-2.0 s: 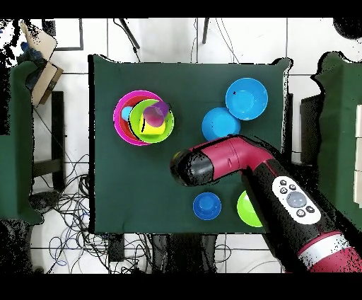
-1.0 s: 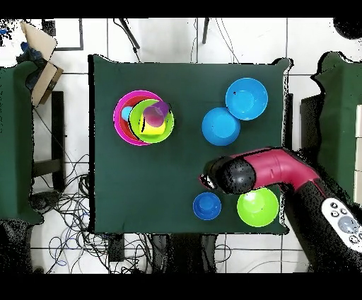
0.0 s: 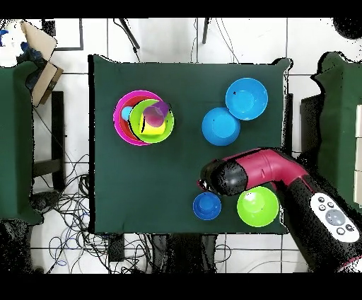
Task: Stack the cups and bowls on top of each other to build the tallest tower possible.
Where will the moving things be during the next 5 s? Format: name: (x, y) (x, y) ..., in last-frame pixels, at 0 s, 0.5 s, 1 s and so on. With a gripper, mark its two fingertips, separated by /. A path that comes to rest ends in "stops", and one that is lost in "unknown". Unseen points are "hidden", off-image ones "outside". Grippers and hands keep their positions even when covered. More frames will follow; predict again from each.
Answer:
gripper: (205, 178)/(211, 169) (200, 177)/(206, 168) (199, 177)/(204, 168) (199, 179)/(205, 169) (201, 180)/(207, 170) (211, 181)/(217, 172) (221, 185)/(227, 176) (214, 184)/(219, 175) (208, 183)/(213, 174) (212, 187)/(218, 178) (208, 193)/(213, 184)

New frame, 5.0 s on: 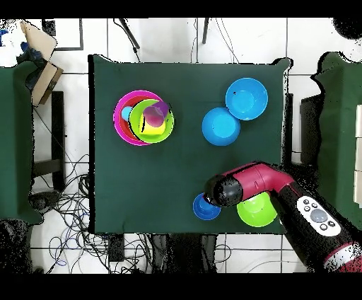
small dark blue bowl: (207, 206) (208, 209) (206, 211) (208, 211) (212, 213) (220, 219) (225, 224) (225, 224) (223, 225) (220, 226) (210, 226)
gripper: (210, 192)/(215, 183) (204, 195)/(209, 186) (209, 199)/(214, 190) (216, 206)/(222, 198) (220, 214)/(226, 206) (227, 225)/(234, 217) (234, 231)/(240, 223) (229, 225)/(235, 216) (226, 216)/(227, 213) (222, 214)/(223, 213) (218, 217)/(218, 217)

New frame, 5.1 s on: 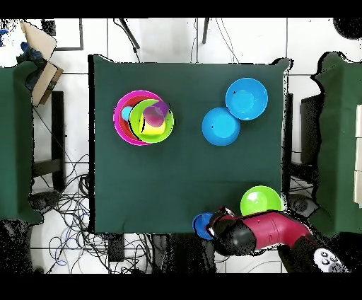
small dark blue bowl: (206, 226) (202, 212) (193, 198) (175, 185) (166, 167) (170, 141) (158, 127) (142, 127) (142, 126) (144, 123) (148, 126)
purple cup: (156, 114) (156, 114) (156, 114) (156, 114) (156, 114) (156, 114) (156, 114) (157, 114) (164, 114) (187, 106) (205, 87)
gripper: (214, 216)/(214, 216) (215, 201)/(215, 201) (207, 190)/(207, 190) (184, 177)/(184, 177) (177, 159)/(177, 159) (186, 130)/(186, 130) (170, 119)/(170, 119) (151, 120)/(151, 120) (153, 120)/(153, 120) (158, 115)/(158, 115) (153, 117)/(165, 113)

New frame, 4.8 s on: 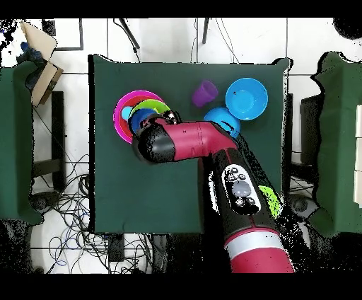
small dark blue bowl: (145, 122) (152, 131) (153, 133) stops
purple cup: (205, 93) (205, 78) (211, 82) (217, 85) (221, 88) stops
gripper: (157, 115)/(162, 114) (153, 115)/(165, 112) (162, 109)/(175, 106) (188, 104)/(202, 102) (218, 112)/(231, 110) (225, 116)/(237, 112) (223, 96)/(233, 88) (224, 77)/(233, 67) (228, 75)/(236, 64) (232, 79)/(240, 69) (230, 91)/(237, 82)

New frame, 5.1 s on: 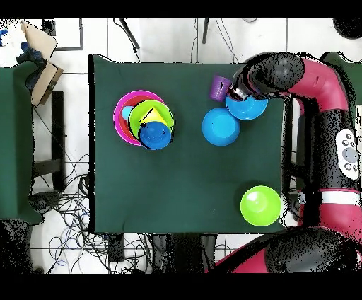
gripper: (230, 92)/(237, 83) (234, 98)/(241, 89) (241, 104)/(248, 95) (246, 112)/(252, 103) (250, 118)/(254, 108) (247, 117)/(250, 107) (242, 115)/(244, 104) (233, 116)/(235, 105) (236, 116)/(238, 106) (245, 117)/(247, 106) (248, 117)/(250, 106)

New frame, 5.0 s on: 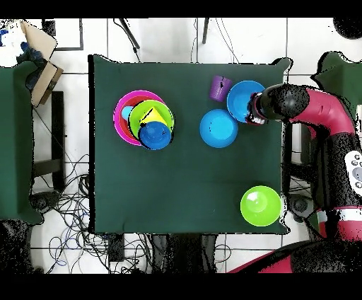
large light blue bowl: (248, 101) (248, 101) (248, 101) (248, 101) (248, 101) (248, 104) (251, 114) (253, 109) (264, 104) (274, 108) (278, 114)
gripper: (248, 117)/(250, 106) (248, 122)/(250, 111) (249, 131)/(251, 121) (249, 131)/(251, 121) (248, 130)/(250, 120) (246, 130)/(248, 120) (241, 131)/(243, 121) (247, 124)/(249, 115) (250, 118)/(255, 113) (258, 123)/(260, 121) (260, 128)/(261, 127)

